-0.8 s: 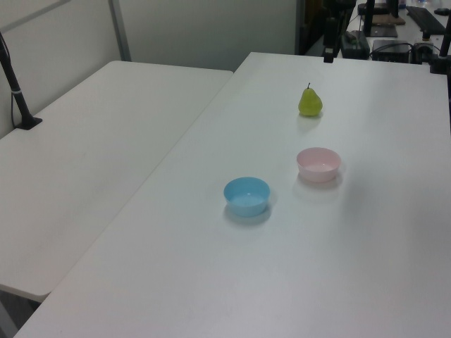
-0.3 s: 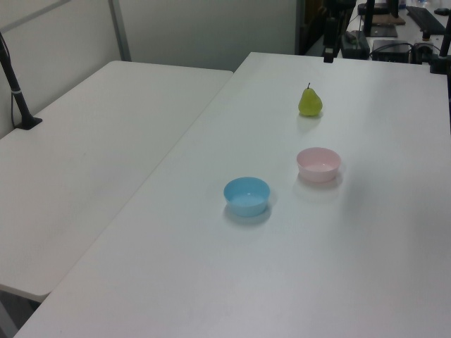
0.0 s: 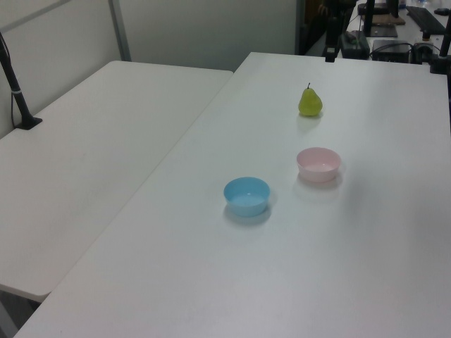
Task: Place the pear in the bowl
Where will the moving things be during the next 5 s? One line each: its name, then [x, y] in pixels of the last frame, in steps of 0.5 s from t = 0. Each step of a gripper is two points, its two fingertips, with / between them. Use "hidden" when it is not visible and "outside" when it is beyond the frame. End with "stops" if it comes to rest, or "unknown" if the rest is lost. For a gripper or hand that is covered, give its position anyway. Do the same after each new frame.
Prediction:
green pear: [310, 104] [310, 104] [310, 104] [310, 104] [310, 99] [308, 80] [309, 59] [313, 43] [315, 56] [318, 76] [318, 109]
gripper: [334, 51]/[330, 62] [332, 45]/[335, 60] [319, 67]/[317, 82] [309, 89]/[305, 103] [315, 100]/[311, 114] [312, 95]/[309, 106] [314, 61]/[312, 71] [320, 47]/[318, 57] [323, 58]/[322, 68] [325, 80]/[324, 90] [324, 115]/[325, 127]

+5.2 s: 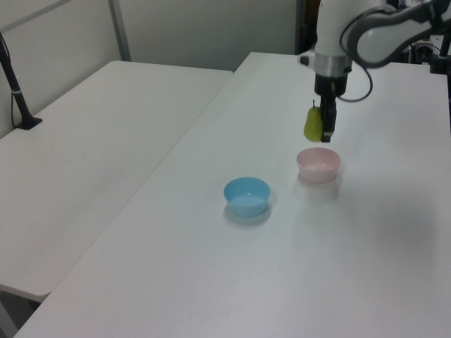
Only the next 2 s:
green pear: [318, 125] [316, 151] [315, 157] [323, 158] [323, 158]
gripper: [324, 130]/[325, 142] [321, 153]/[324, 167] [321, 151]/[324, 167] [322, 107]/[324, 122] [339, 50]/[334, 63]

